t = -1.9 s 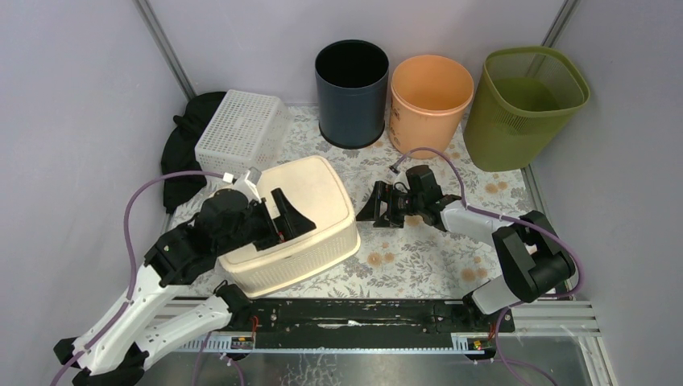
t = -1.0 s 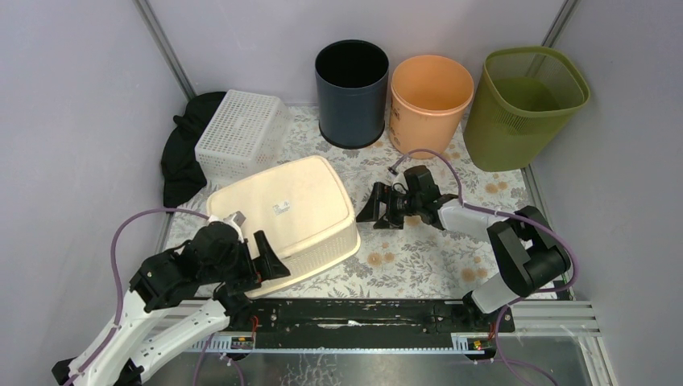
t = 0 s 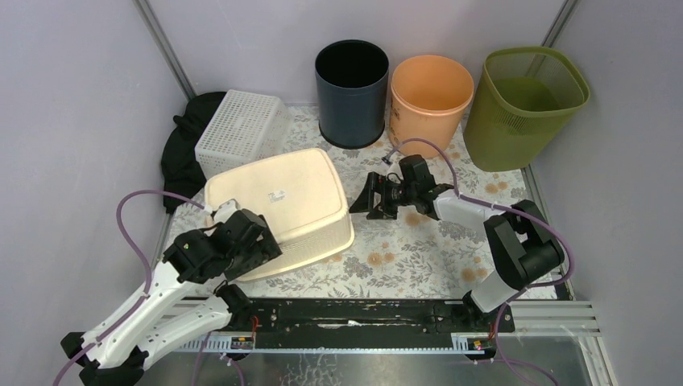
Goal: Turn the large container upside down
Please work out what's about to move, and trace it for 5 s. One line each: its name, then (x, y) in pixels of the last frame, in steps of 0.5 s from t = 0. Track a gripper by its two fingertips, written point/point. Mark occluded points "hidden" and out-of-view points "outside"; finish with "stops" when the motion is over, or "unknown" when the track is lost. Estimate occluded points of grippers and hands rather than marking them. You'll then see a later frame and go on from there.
cream plastic basket: (279, 214) (261, 213) (251, 208) (251, 208) (251, 208) (245, 210) (234, 213) (222, 215) (209, 215) stops
robot's left gripper: (249, 266)/(279, 251) (248, 260)/(277, 243) (246, 259)/(275, 241) (245, 259)/(274, 241) (246, 258)/(275, 240) (246, 258)/(275, 240) (246, 258)/(274, 240) (246, 259)/(274, 241) (246, 257)/(274, 239) (251, 243)/(279, 227) (281, 234)/(308, 220)
robot's right gripper: (350, 211)/(366, 216) (330, 232)/(347, 234) (311, 242)/(328, 242) (319, 230)/(337, 230) (326, 197)/(343, 201) (316, 196)/(330, 202) (297, 222)/(311, 224) (287, 231)/(302, 233) (268, 244)/(283, 244) (283, 243)/(303, 240) (326, 258)/(345, 249)

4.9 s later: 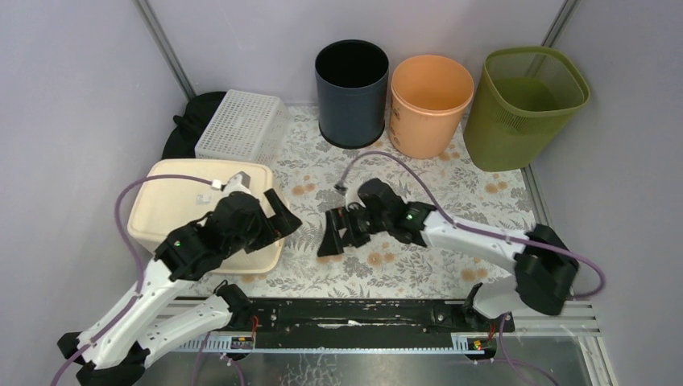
robot's left gripper: (273, 235)/(300, 221) (306, 229)/(331, 216) (326, 237)/(352, 226) (343, 241)/(368, 232) (346, 235)/(372, 229) (326, 232)/(352, 232) (315, 235)/(343, 236) (319, 240)/(346, 239) (322, 241)/(349, 240) stops
robot's right gripper: (319, 253)/(338, 245) (345, 271)/(362, 262) (353, 277)/(371, 268) (364, 279)/(382, 269) (377, 274)/(398, 265) (380, 249)/(405, 243) (368, 235)/(395, 230) (355, 243)/(380, 239) (350, 246)/(374, 243) stops

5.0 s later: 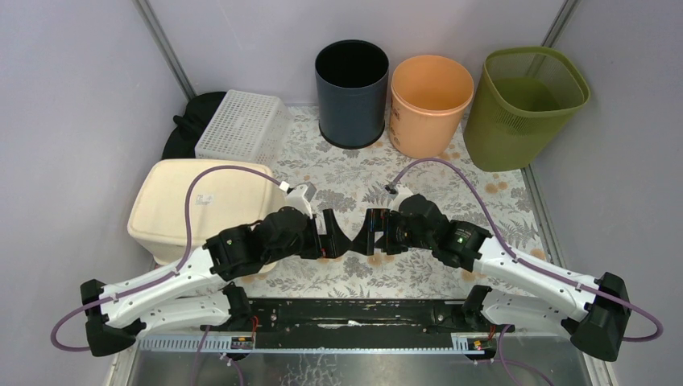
orange bucket: (430, 106) (430, 106) (430, 106) (430, 106) (430, 106) (433, 107) (438, 112) (432, 134) (420, 145) (394, 142) (370, 138)
robot's left gripper: (325, 243)/(352, 243) (322, 239)/(349, 239) (323, 237)/(351, 238) (320, 237)/(349, 239) (314, 238)/(343, 241) (314, 238)/(343, 241) (315, 237)/(343, 240) (315, 238)/(344, 240) (316, 239)/(345, 241) (314, 237)/(341, 239) (309, 237)/(336, 238)
robot's right gripper: (350, 246)/(374, 244) (350, 245)/(374, 243) (356, 190)/(385, 190) (371, 103)/(402, 104) (389, 103)/(419, 99) (390, 110)/(414, 104) (401, 116)/(404, 115) (399, 126)/(401, 125) (399, 127)/(401, 127) (379, 133)/(381, 133) (385, 111)/(386, 112)

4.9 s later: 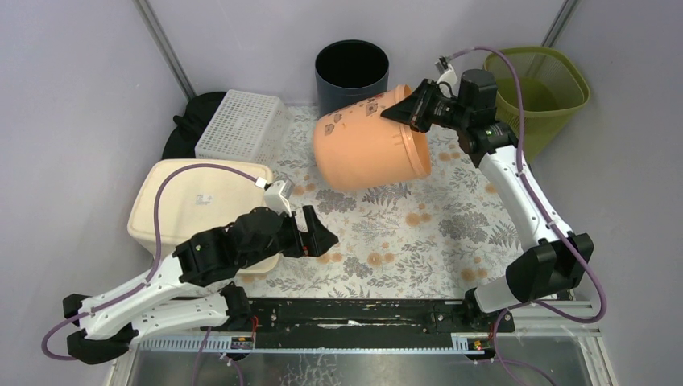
orange bucket: (372, 140) (356, 125) (350, 130) (348, 139) (345, 147) (335, 151) (325, 151) (325, 152) (329, 153) (334, 156) (339, 160)
robot's right gripper: (383, 113)/(384, 114) (388, 95)/(388, 96) (392, 103)/(391, 104) (390, 110)/(389, 112) (381, 119)/(380, 121) (365, 126)/(364, 128) (358, 124)/(357, 125) (362, 132)/(359, 137) (374, 142)/(369, 152) (379, 151)/(373, 166) (384, 158)/(378, 175)

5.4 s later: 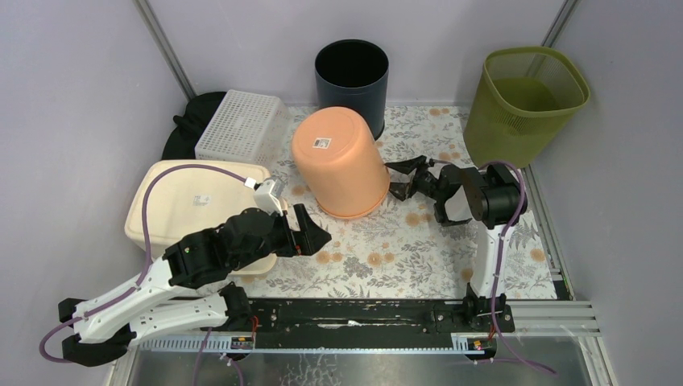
orange bucket: (341, 163) (348, 169) (353, 173) (353, 173) (353, 173) (353, 170) (351, 166) (350, 161) (358, 157) (369, 152) (420, 135)
robot's left gripper: (302, 235)/(329, 235) (303, 236)/(330, 236) (304, 237)/(332, 237) (305, 238)/(333, 238) (306, 239)/(333, 239) (296, 225)/(319, 222) (287, 224)/(308, 221) stops
robot's right gripper: (386, 164)/(382, 181) (392, 174)/(391, 191) (396, 181)/(403, 198) (403, 195)/(421, 209) (381, 230)/(405, 230) (353, 255)/(376, 241) (321, 245)/(343, 229) (295, 260)/(313, 237) (286, 231)/(305, 209) (305, 201)/(328, 187) (349, 178)/(374, 170)

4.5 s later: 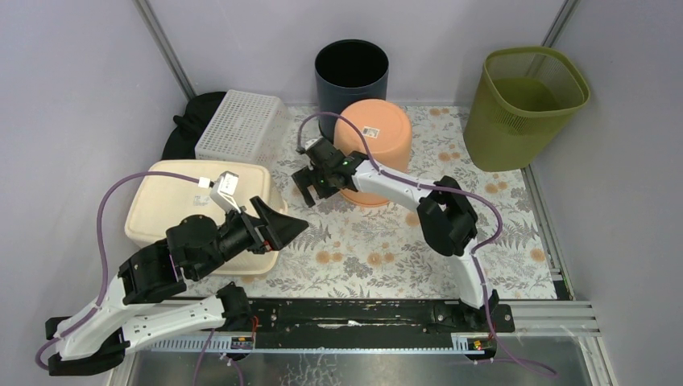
orange bucket: (372, 151) (423, 133) (431, 130) (429, 130) (432, 108) (434, 96) stops
robot's left gripper: (287, 225)/(308, 222) (288, 226)/(309, 223) (288, 226)/(310, 224) (294, 227)/(318, 224) (296, 228)/(320, 225) (298, 229)/(322, 227) (299, 230)/(323, 227) (302, 232)/(327, 231) stops
robot's right gripper: (308, 201)/(332, 187) (352, 176)/(377, 169) (364, 179)/(390, 172) (394, 193)/(424, 189) (406, 167)/(434, 169) (412, 134)/(438, 140) (417, 123)/(445, 129) (457, 82)/(493, 86) (500, 84)/(534, 94) (486, 91)/(517, 99) (485, 103)/(510, 109)

